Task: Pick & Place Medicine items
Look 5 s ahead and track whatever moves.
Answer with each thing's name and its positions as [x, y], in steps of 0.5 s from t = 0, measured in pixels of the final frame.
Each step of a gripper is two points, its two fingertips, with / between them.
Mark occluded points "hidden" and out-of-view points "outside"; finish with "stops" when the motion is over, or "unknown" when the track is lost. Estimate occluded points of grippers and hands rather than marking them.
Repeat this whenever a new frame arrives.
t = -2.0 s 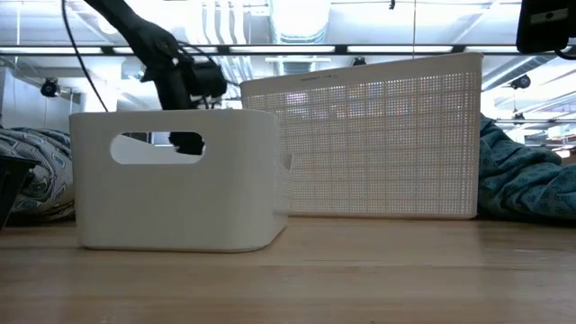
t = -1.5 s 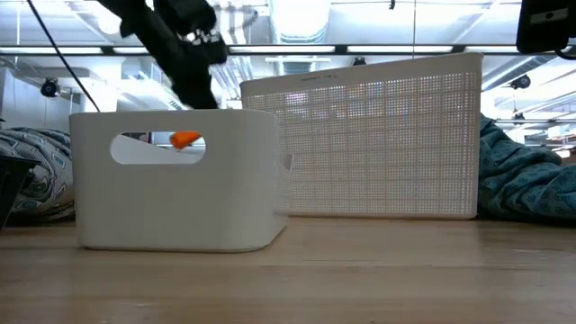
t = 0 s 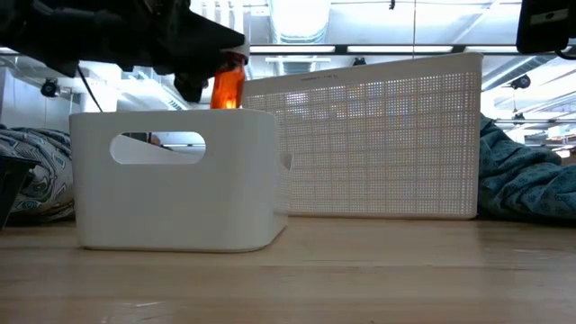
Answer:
orange medicine bottle with white cap: [229, 85] [224, 115] [219, 131] [217, 142] [221, 157] [225, 159] hidden [268, 173] stops
robot's left gripper: [242, 53]/[237, 37] [243, 82]/[241, 68] [233, 96]/[234, 83] [228, 108]/[228, 93] [230, 125]/[231, 110] [229, 127]/[231, 110] [229, 128]/[231, 110] [231, 114]/[231, 98] [234, 83]/[237, 78] [194, 101]/[206, 96] [192, 106]/[203, 103]

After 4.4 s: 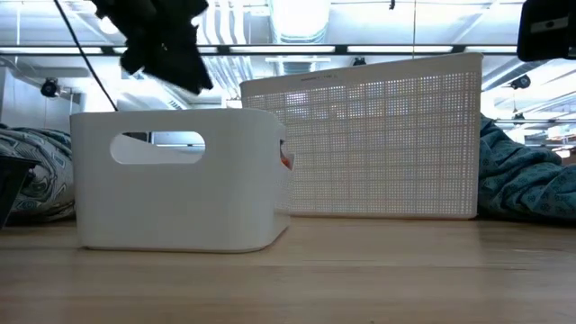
robot's left gripper: [201, 89]/[212, 84] [193, 107]/[204, 105] [197, 113]/[202, 111] [217, 85]/[211, 84] [201, 29]/[180, 20] [187, 33]/[147, 22] [178, 25]/[127, 25] [210, 8]/[154, 14] [217, 97]/[151, 116] [249, 101]/[191, 121] [257, 148]/[201, 167]

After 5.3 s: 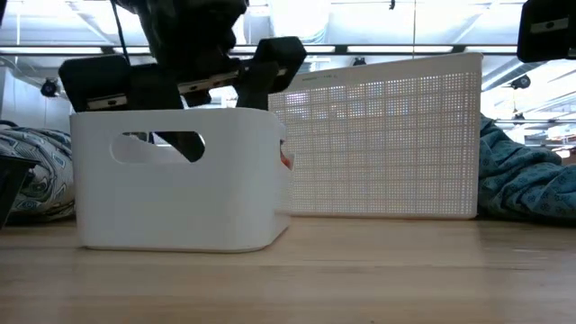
robot's left gripper: [262, 154]/[208, 173] [257, 167]/[203, 186] [261, 129]/[212, 146] outside [266, 6]/outside [242, 15]/[238, 5] [191, 54]/[201, 53] [166, 122]/[177, 119] [161, 134]/[173, 131] [150, 154]/[168, 153] [148, 166]/[160, 168]

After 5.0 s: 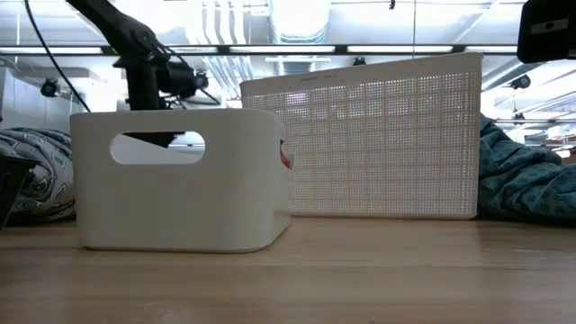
robot's left gripper: [148, 166]/[160, 168] [145, 177]/[165, 179] [139, 179]/[163, 182] [130, 190]/[156, 193] [138, 191]/[164, 192] [162, 193]/[187, 192] [187, 167]/[209, 166] [183, 185]/[206, 186] [189, 194]/[212, 194] [197, 195]/[215, 195] [194, 196]/[208, 196]

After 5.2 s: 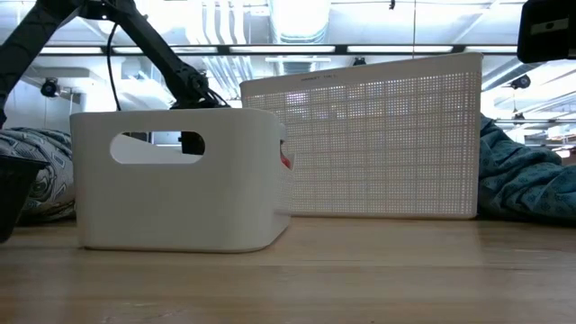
orange medicine bottle with white cap: hidden hidden hidden hidden [190, 127] [193, 110] [194, 70] [208, 57] [223, 93] [225, 135] [224, 156]
robot's left gripper: [193, 197]/[208, 197] [193, 199]/[205, 199] [192, 196]/[203, 196] [199, 164]/[210, 164] [195, 120]/[205, 117] [201, 83]/[206, 79] [205, 50]/[203, 44] [214, 19]/[206, 12] [235, 52]/[228, 46] [241, 101]/[236, 100] [234, 125]/[230, 124]

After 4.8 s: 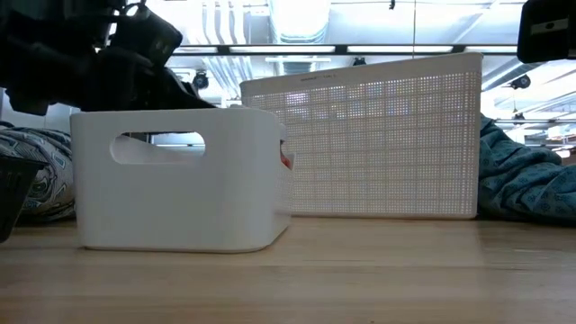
robot's left gripper: [237, 119]/[232, 119] [233, 129]/[229, 128] [233, 129]/[227, 129] [234, 127]/[228, 126] [233, 99]/[227, 94] [222, 32]/[212, 19] outside [199, 36]/[192, 29] [206, 45]/[206, 40] [192, 69]/[200, 61] [148, 86]/[167, 83]

